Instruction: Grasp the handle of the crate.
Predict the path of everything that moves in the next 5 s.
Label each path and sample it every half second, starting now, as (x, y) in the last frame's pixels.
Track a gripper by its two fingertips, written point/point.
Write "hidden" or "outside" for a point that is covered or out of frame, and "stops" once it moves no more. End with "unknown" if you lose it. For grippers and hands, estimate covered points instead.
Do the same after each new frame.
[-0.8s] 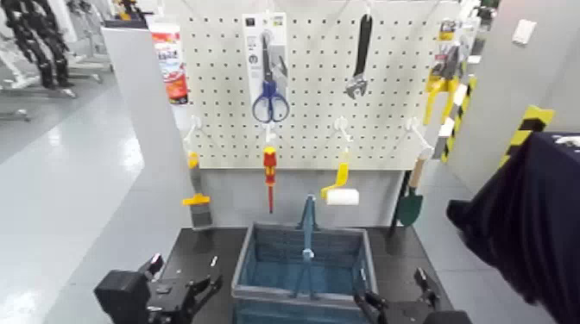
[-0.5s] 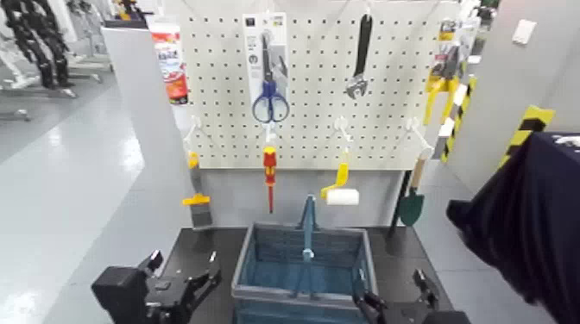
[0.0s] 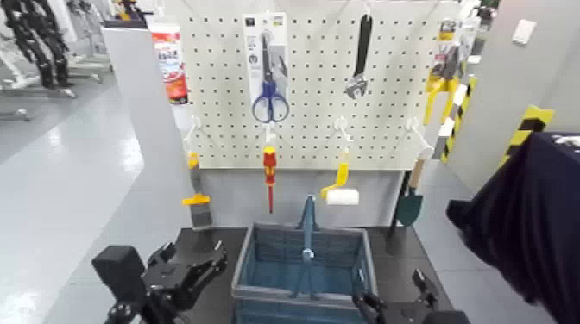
robot's left gripper: (175, 243)/(225, 241) (202, 232)/(240, 226) (230, 228)/(259, 219) (261, 229)/(280, 212) (287, 228)/(301, 206) (304, 229)/(314, 201) (311, 232)/(319, 201) (321, 226)/(325, 209) (323, 220)/(323, 219) (325, 223)/(325, 223) (333, 225)/(333, 224)

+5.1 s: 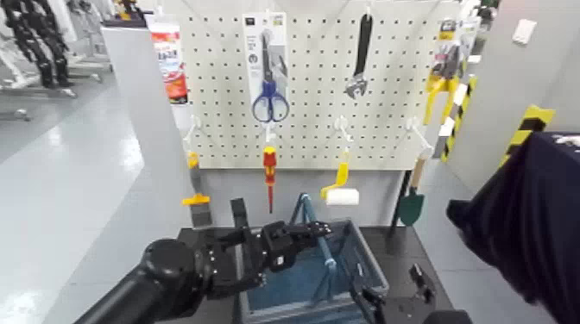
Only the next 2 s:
blue-grey crate with handle: (311, 276) (318, 281) (320, 295) (314, 308) (308, 312)
robot's left gripper: (335, 226)/(335, 225) (343, 230)/(343, 229) (349, 245)/(349, 244) (344, 260)/(344, 259) (339, 265)/(339, 264)

